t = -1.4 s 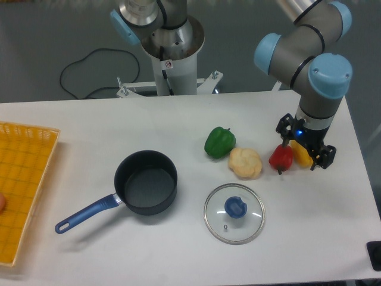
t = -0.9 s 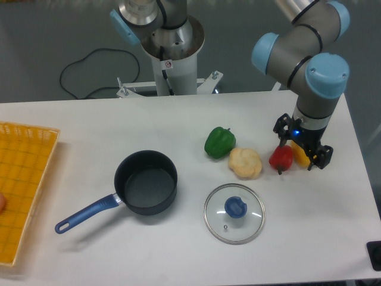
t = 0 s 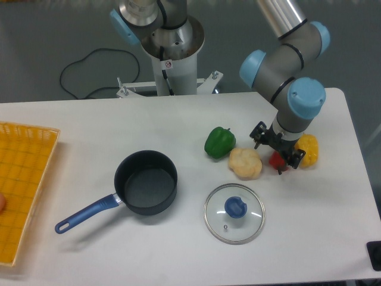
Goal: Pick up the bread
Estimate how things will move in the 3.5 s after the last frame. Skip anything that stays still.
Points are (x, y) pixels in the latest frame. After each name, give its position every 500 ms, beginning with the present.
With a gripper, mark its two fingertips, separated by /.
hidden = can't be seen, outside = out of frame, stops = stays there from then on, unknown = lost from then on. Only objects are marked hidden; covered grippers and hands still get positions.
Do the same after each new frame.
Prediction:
round pale bread: (245, 163) (245, 163) (245, 163) (245, 163) (246, 161) (250, 159) (258, 159) (264, 160)
gripper: (283, 164)/(258, 146) (279, 183)/(252, 166) (274, 182)/(249, 164) (264, 175)/(244, 159) (259, 167)/(251, 159) (257, 160)/(257, 160) (266, 158)/(266, 158) (278, 160)/(278, 160)

